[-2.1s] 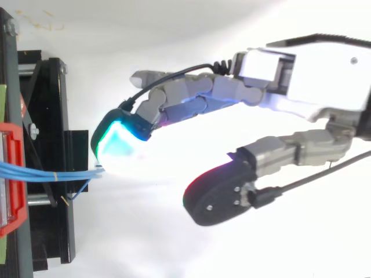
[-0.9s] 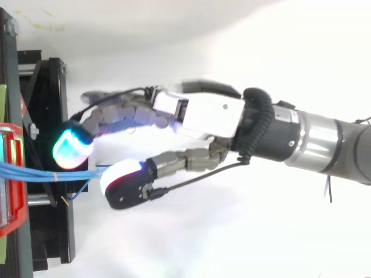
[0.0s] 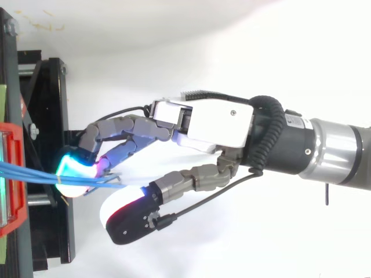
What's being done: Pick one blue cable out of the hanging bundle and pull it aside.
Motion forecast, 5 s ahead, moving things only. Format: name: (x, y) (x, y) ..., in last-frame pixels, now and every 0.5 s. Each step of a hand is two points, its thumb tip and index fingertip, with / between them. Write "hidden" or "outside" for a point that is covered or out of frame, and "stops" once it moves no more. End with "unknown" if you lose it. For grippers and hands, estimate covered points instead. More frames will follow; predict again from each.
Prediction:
blue cable: (57, 175) (58, 176) (56, 178) (57, 181) (60, 183) (60, 185) (59, 189) (59, 193) (60, 193) (63, 192) (63, 204)
blue cable: (54, 178) (54, 180) (52, 182) (53, 185) (55, 187) (55, 189) (54, 194) (53, 198) (54, 197) (57, 198) (57, 210)
blue cable: (57, 182) (54, 187) (50, 191) (51, 196) (53, 198) (53, 200) (52, 203) (51, 207) (51, 207) (53, 208) (53, 218)
robot hand: (104, 219)/(71, 191) (90, 220)/(61, 197) (81, 221)/(58, 204) (82, 223)/(67, 212) (93, 233)/(75, 218) (89, 229)/(74, 220) (88, 229)/(75, 226) (91, 232)/(77, 231) (91, 225)/(80, 231) (97, 244)/(83, 233) (99, 259)/(83, 247)

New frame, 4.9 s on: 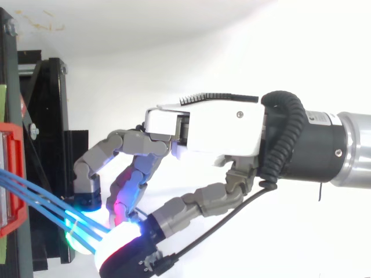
blue cable: (63, 204) (63, 205) (63, 199) (63, 176) (62, 166) (57, 189) (57, 188) (58, 188) (63, 181) (69, 170) (71, 160)
blue cable: (57, 210) (58, 210) (57, 204) (56, 181) (55, 171) (51, 194) (50, 195) (49, 197) (49, 194) (51, 184) (49, 174)
blue cable: (53, 218) (53, 218) (52, 213) (52, 190) (51, 183) (45, 206) (44, 209) (43, 209) (44, 204) (46, 196) (42, 194)
robot hand: (99, 258)/(83, 247) (104, 264)/(81, 248) (96, 250)/(79, 243) (91, 215)/(80, 216) (86, 207)/(75, 204) (77, 237)/(65, 230) (74, 234)/(64, 233) (72, 242)/(59, 234) (71, 228)/(64, 228) (83, 215)/(70, 208) (82, 185)/(79, 184)

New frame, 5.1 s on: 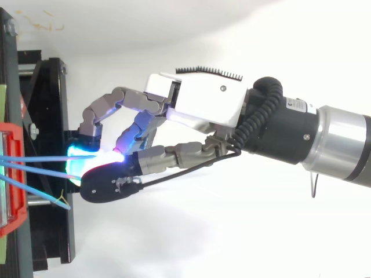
blue cable: (72, 158) (75, 157) (74, 156) (74, 154) (74, 154) (74, 158) (74, 157) (74, 163) (74, 169) stops
blue cable: (42, 194) (51, 189) (50, 192) stops
robot hand: (82, 179)/(81, 180) (101, 185)/(85, 173) (92, 170)/(94, 170) (92, 165)/(97, 168) (93, 163)/(100, 167) (96, 170)/(102, 172) (93, 166)/(102, 171) (95, 172)/(102, 173) (100, 184)/(101, 177) (104, 191)/(101, 179) (101, 188)/(101, 179)

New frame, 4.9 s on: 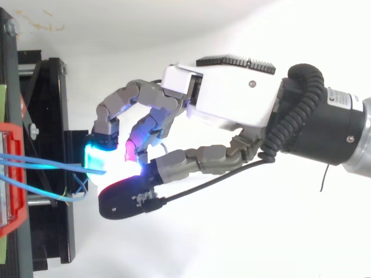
blue cable: (74, 169) (74, 170) (76, 170) (78, 169) (78, 165) (79, 162) stops
robot hand: (101, 188)/(101, 178) (101, 189)/(104, 181) (111, 193)/(112, 187) (119, 196)/(120, 193) (125, 193)/(124, 191) (129, 190)/(126, 191) stops

